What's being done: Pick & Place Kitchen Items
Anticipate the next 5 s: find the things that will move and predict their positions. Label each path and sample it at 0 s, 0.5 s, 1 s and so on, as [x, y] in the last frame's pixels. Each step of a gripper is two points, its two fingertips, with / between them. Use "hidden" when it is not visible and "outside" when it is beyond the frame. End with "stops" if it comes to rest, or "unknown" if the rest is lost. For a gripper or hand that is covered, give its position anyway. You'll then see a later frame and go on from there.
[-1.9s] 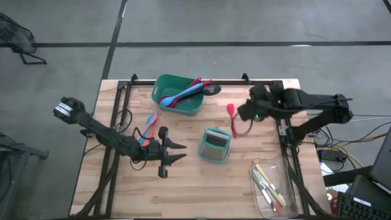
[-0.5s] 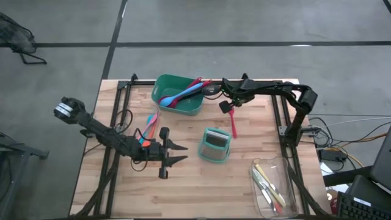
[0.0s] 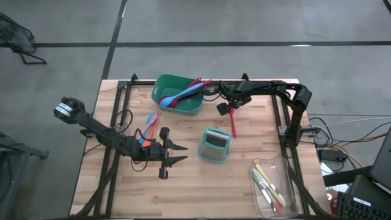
red silicone spatula: [232, 120] [235, 119] [227, 118] [219, 117] [211, 116] [194, 135] [188, 145] [185, 147] [173, 145] [156, 142] [138, 140]
robot's left gripper: [187, 149]/[187, 157] [187, 149]/[187, 157] [188, 150]/[188, 157] [188, 150]/[188, 157] [188, 149]/[188, 156] [188, 146]/[188, 154] [188, 144]/[189, 152] [188, 147]/[189, 155] [188, 150]/[188, 152] [168, 140]/[168, 141] [132, 125]/[134, 126]
robot's right gripper: [228, 110]/[236, 106] [227, 111]/[230, 110] [230, 107]/[230, 107] [227, 85]/[228, 84] [209, 107]/[209, 106] [184, 139]/[184, 138] [180, 146]/[180, 145] [178, 147]/[178, 147] [178, 148]/[178, 147] [193, 150]/[190, 140] [196, 154]/[193, 143]

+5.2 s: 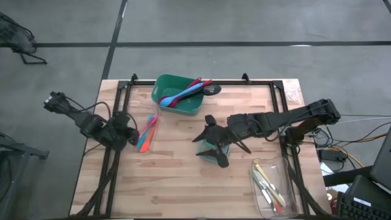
red silicone spatula: [131, 139] [137, 136] [140, 134] stops
robot's left gripper: [135, 130]/[138, 132] [150, 128]/[153, 131] [161, 138]/[161, 138] [147, 133]/[147, 134] [142, 132]/[142, 133] [139, 142]/[138, 143] stops
robot's right gripper: [196, 154]/[193, 142] [196, 149]/[195, 145] [218, 136]/[218, 136] [236, 129]/[236, 129] [246, 126]/[246, 126] [252, 127]/[252, 127] [246, 132]/[246, 132] stops

